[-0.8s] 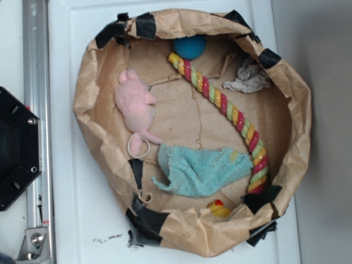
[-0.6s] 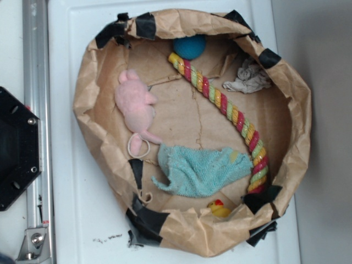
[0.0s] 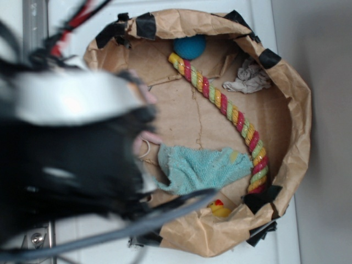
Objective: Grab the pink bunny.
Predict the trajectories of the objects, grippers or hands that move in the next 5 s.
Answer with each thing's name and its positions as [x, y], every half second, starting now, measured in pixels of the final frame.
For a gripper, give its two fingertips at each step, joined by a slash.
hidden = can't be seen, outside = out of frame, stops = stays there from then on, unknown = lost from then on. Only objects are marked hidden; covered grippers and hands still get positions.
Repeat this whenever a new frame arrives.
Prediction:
pink plush bunny: [136, 109] hidden hidden [136, 109] [136, 110] [144, 113] [184, 120] [188, 120] [190, 119] [185, 118] [185, 113]
teal cloth: [200, 171] hidden hidden [200, 171] [200, 171] [202, 172] [210, 174] stops
robot's right gripper: [90, 92]/[121, 162] [172, 95]/[216, 142] [161, 83]/[205, 126] [134, 71]/[175, 101] [123, 96]/[160, 123] [138, 99]/[166, 124] [193, 96]/[217, 120] [249, 109]/[262, 123] [199, 87]/[242, 103] [178, 112]/[229, 119] [162, 121]/[200, 133]

